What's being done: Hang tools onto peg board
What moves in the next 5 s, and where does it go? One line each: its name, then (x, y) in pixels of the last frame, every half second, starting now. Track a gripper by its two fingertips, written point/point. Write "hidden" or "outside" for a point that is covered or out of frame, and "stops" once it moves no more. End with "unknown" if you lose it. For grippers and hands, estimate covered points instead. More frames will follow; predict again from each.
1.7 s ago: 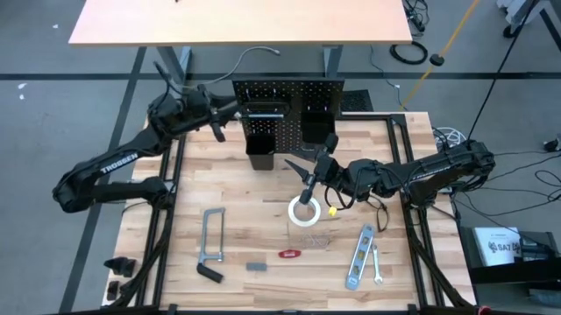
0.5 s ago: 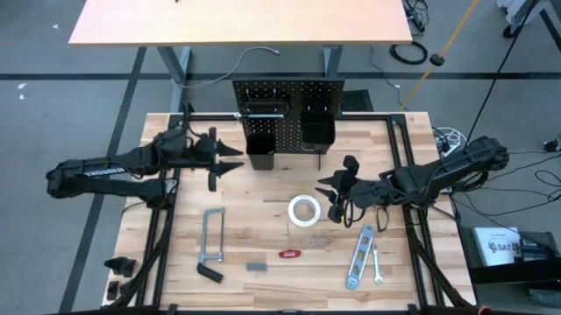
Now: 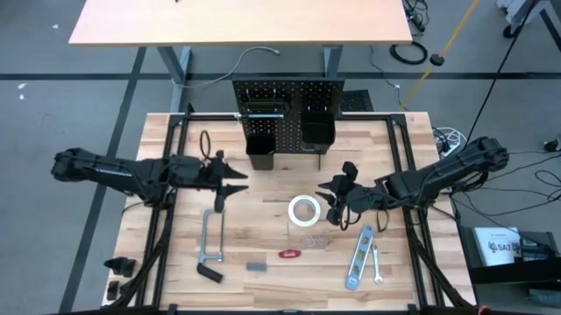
gray hacksaw with black handle: (210, 247) (210, 247) (210, 247) (210, 247) (210, 247) (210, 247) (210, 247) (210, 247) (210, 247) (198, 245) (202, 236)
robot's left gripper: (249, 178)/(249, 188) (254, 185)/(254, 195) (254, 180)/(257, 189) (258, 186)/(259, 196) (252, 219)/(249, 229) (234, 212)/(236, 220) (209, 205)/(214, 211) (201, 210)/(207, 215) (203, 215)/(209, 220) (207, 216)/(209, 218) (224, 218)/(225, 219)
robot's right gripper: (316, 193)/(318, 187) (317, 196)/(320, 189) (316, 189)/(321, 177) (310, 196)/(315, 185) (310, 226)/(312, 214) (310, 224)/(311, 211) (304, 207)/(306, 194) (306, 213)/(307, 201) stops

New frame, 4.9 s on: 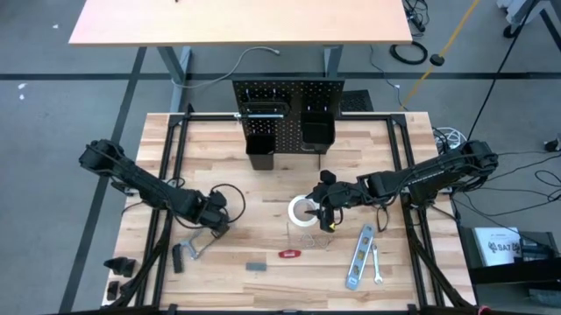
gray hacksaw with black handle: (197, 239) (220, 226) (237, 213) (237, 198) (240, 189) (247, 183) (251, 180) (251, 180) (245, 178) (245, 164) (246, 170)
robot's left gripper: (218, 216)/(218, 217) (240, 212)/(240, 213) (257, 193)/(257, 195) (254, 183)/(255, 184) (262, 165)/(262, 166) (272, 163)/(272, 164) (272, 163)/(272, 165) (269, 165)/(270, 176) (247, 157)/(249, 171) (238, 152)/(239, 166) (230, 155)/(229, 169)
robot's right gripper: (305, 212)/(306, 199) (301, 211)/(303, 198) (289, 198)/(291, 190) (285, 187)/(288, 179) (276, 183)/(280, 174) (275, 183)/(279, 174) (278, 179)/(278, 177) (278, 178)/(278, 177) (277, 179)/(278, 178) (284, 169)/(284, 168) (288, 175)/(288, 174)

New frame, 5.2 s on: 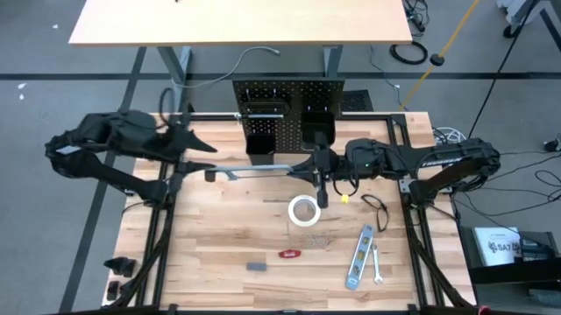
gray hacksaw with black handle: (246, 171) (245, 163) (245, 162) (245, 160) (245, 157) (243, 145) (243, 134) (247, 123) (251, 112) (252, 110) (254, 108)
robot's left gripper: (218, 151)/(217, 166) (218, 154)/(216, 168) (219, 155)/(217, 169) (219, 155)/(219, 161) (220, 154)/(219, 159) (217, 146)/(217, 151) (217, 128)/(218, 133) (226, 118)/(226, 122) (228, 113)/(228, 117) (232, 109)/(232, 112) (233, 107)/(233, 110)
robot's right gripper: (287, 173)/(287, 172) (288, 166)/(288, 165) (288, 165)/(288, 164) (288, 165)/(288, 163) (288, 168)/(288, 162) (305, 165)/(307, 151) (312, 176)/(313, 161) (312, 176)/(313, 162) (312, 170)/(314, 155) stops

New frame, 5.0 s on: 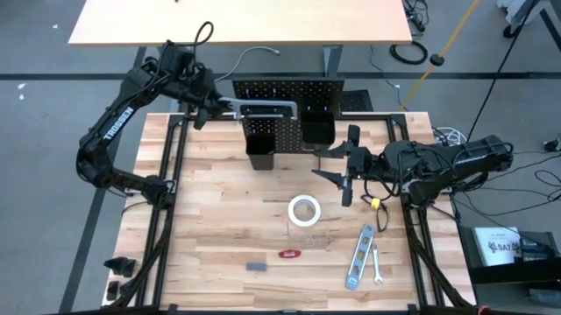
gray hacksaw with black handle: (254, 108) (256, 111) (257, 112) (244, 123) (239, 127) (239, 126) (239, 126) (239, 126) (239, 126) (235, 119) (234, 116)
robot's left gripper: (233, 107)/(233, 110) (237, 109)/(237, 112) (236, 106)/(236, 113) (236, 106)/(236, 114) (234, 108)/(234, 116) (223, 125)/(224, 132) (226, 130)/(226, 137) (226, 135)/(226, 136) (225, 136)/(225, 137) (216, 125)/(216, 126) (217, 121)/(217, 122)

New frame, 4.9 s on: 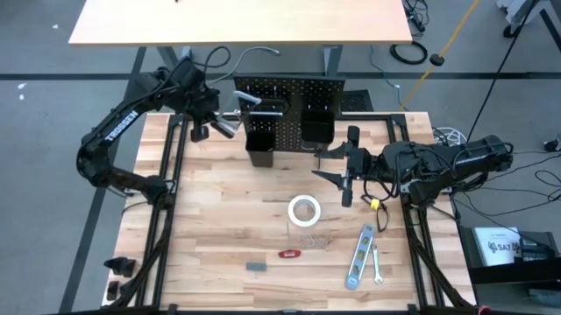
gray hacksaw with black handle: (233, 115) (242, 127) (250, 141) (256, 153) (258, 155) (259, 156) (263, 158) (266, 159) (267, 142) (268, 127) (266, 123)
robot's left gripper: (217, 120)/(217, 121) (221, 119)/(221, 120) (230, 143)/(230, 144) (236, 154)/(236, 156) (238, 154)/(238, 155) (239, 155)/(239, 156) (238, 148)/(236, 159) (229, 132)/(227, 145) (224, 124)/(224, 137) (228, 115)/(226, 127) (232, 116)/(229, 126)
robot's right gripper: (312, 171)/(314, 157) (311, 168)/(313, 154) (300, 157)/(303, 143) (286, 152)/(290, 139) (277, 154)/(281, 143) (281, 150)/(282, 149) (286, 155)/(287, 154) (302, 157)/(303, 156) (310, 145)/(310, 144) (309, 132)/(309, 131) (304, 122)/(304, 121)

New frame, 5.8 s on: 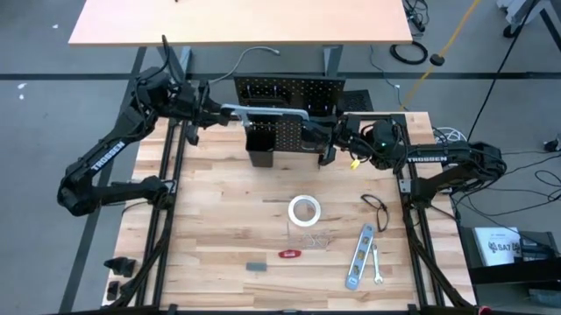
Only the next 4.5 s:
gray hacksaw with black handle: (262, 116) (263, 113) (254, 105) (256, 104) (259, 102) (262, 102) (263, 106) (263, 105) (261, 105) (259, 104)
robot's left gripper: (232, 112)/(231, 116) (231, 110)/(230, 115) (223, 103)/(222, 107) (225, 101)/(224, 104) (228, 100)/(226, 103) (233, 102)/(232, 105) (235, 108)/(235, 111) (233, 105)/(233, 109) (233, 104)/(232, 108) (229, 104)/(229, 108)
robot's right gripper: (303, 118)/(303, 117) (299, 120)/(302, 112) (316, 121)/(319, 110) (315, 126)/(319, 115) stops

